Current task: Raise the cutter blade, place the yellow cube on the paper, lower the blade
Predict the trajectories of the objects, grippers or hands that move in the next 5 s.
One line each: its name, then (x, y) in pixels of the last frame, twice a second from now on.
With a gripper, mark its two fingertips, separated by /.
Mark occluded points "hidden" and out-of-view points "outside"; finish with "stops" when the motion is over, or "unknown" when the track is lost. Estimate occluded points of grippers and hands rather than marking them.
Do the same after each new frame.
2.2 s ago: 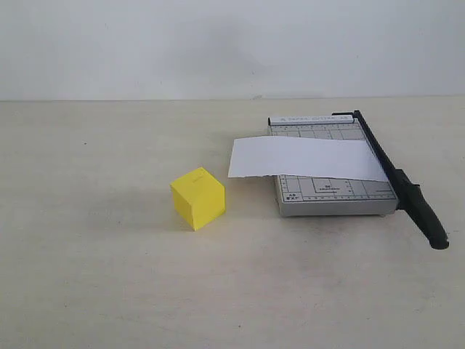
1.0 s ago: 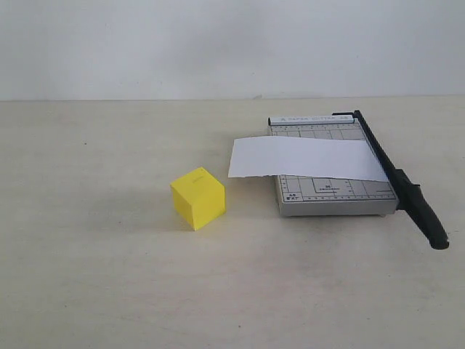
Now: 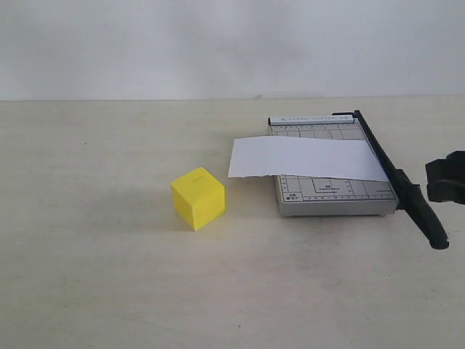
black cutter blade arm: (403, 182) (403, 182) (403, 182) (403, 182) (403, 182) (403, 182) (403, 182) (403, 182) (404, 181) (407, 169) (411, 147)
right gripper: (429, 193)/(428, 172) (411, 199)/(420, 217) (415, 208)/(426, 210) (419, 217)/(433, 204) (423, 225)/(440, 197) (392, 231)/(411, 208) (390, 241)/(411, 221) (387, 250)/(412, 232) (385, 252)/(417, 233) (392, 236)/(423, 214) (403, 208)/(434, 180)

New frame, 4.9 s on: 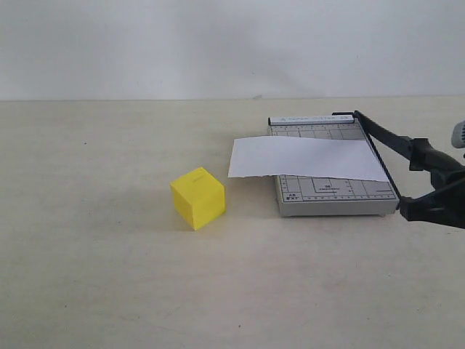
right gripper: (403, 209)/(434, 180) (403, 205)/(434, 175) (403, 201)/(435, 170) (403, 201)/(435, 170) (404, 198)/(435, 168) outside outside (454, 284)/(445, 213) (433, 304)/(442, 253) (436, 332)/(441, 268) (439, 336)/(444, 269)

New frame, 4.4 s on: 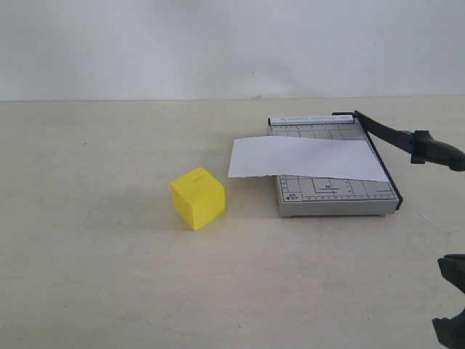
white paper strip: (307, 158) (307, 158) (307, 158) (307, 158) (307, 158) (310, 157) (310, 157) (327, 161) (337, 161) stops
left gripper: outside outside outside (345, 155)/(345, 151) (343, 170)/(344, 167) (375, 180)/(376, 177) (358, 158)/(359, 154) (366, 161)/(367, 158) (375, 158)/(375, 154) (388, 143)/(388, 139) (422, 200)/(423, 195)
right gripper: (436, 332)/(441, 268) (439, 335)/(443, 269) (441, 338)/(446, 270) (444, 342)/(448, 271) (442, 337)/(448, 267) (445, 319)/(450, 246) (445, 319)/(450, 247) (445, 318)/(450, 247) (444, 315)/(450, 247) (443, 312)/(450, 247) (443, 309)/(450, 244)

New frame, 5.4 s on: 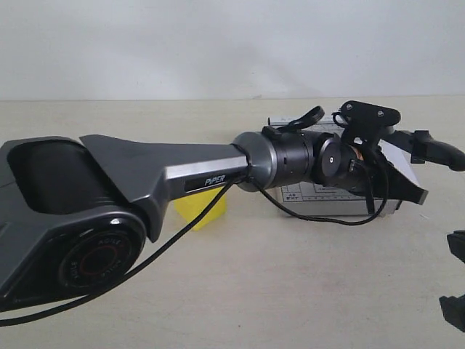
black cutter blade arm: (412, 142) (414, 133) stops
left gripper: (423, 198)/(424, 195) (423, 153)/(424, 149) (380, 151)/(381, 147) (360, 158)/(361, 154) (361, 158)/(361, 154) (368, 162)/(369, 158) (382, 116)/(383, 113) (275, 132)/(275, 128) (254, 204)/(264, 184) (200, 221)/(216, 198) (192, 231)/(205, 210)
right gripper: (442, 308)/(450, 244) (442, 308)/(450, 244) (442, 307)/(450, 244) (442, 306)/(450, 244) (442, 303)/(450, 240) (442, 302)/(450, 239) stops

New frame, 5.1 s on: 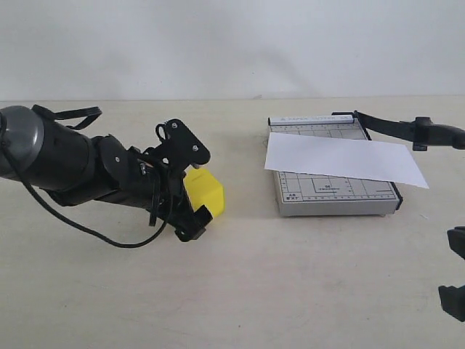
yellow cube: (198, 198) (194, 194) (242, 161) (290, 127) (326, 137) (332, 146) stops
left gripper: (194, 235)/(206, 214) (201, 231)/(203, 207) (253, 196)/(251, 172) (305, 161)/(299, 136) (338, 172)/(333, 147) (340, 180)/(341, 155) (335, 170)/(349, 149) outside outside outside outside

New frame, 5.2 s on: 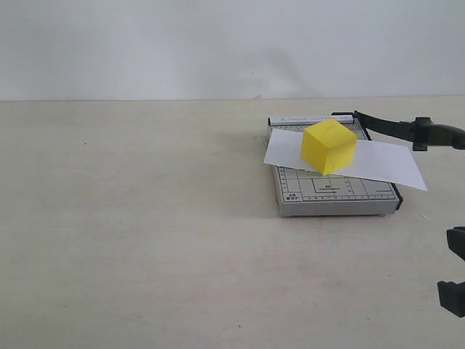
right gripper: (440, 294)/(450, 239) (440, 294)/(450, 239) (440, 294)/(450, 239) (440, 293)/(450, 239) (441, 280)/(450, 225) outside (425, 62)/(448, 81) (411, 77)/(436, 98) (387, 103)/(416, 124) (390, 95)/(412, 129) (391, 90)/(410, 132)

